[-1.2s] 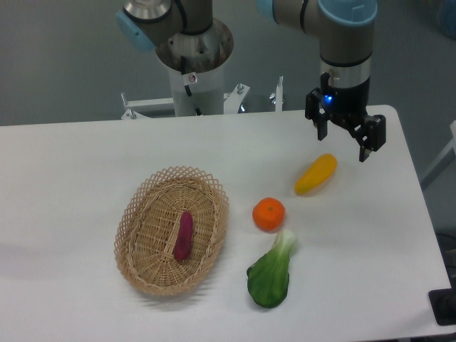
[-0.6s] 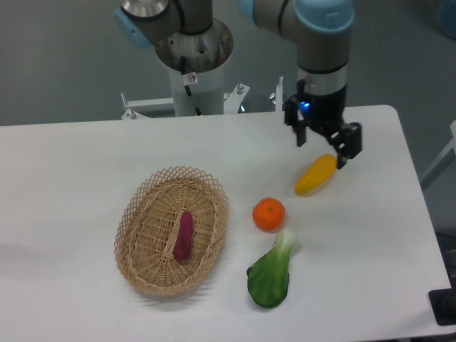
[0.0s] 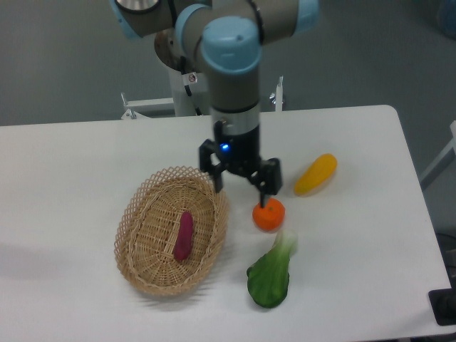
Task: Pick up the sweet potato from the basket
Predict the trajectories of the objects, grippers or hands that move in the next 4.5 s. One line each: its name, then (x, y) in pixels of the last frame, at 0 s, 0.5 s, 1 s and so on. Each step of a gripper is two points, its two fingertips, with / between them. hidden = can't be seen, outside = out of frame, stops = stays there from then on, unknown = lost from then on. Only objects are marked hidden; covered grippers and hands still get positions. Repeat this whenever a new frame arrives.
purple sweet potato: (184, 236) (184, 236) (184, 236) (184, 236) (184, 236) (184, 236) (186, 238) (211, 243) (284, 223) (351, 203)
gripper: (268, 203)/(226, 189) (207, 213)/(167, 200) (182, 210)/(147, 194) (194, 227)/(159, 215) (200, 233)/(164, 225) (202, 233)/(176, 228) (193, 233)/(186, 231) (201, 236)/(194, 234) (297, 222)/(288, 220) (368, 194)/(359, 191)

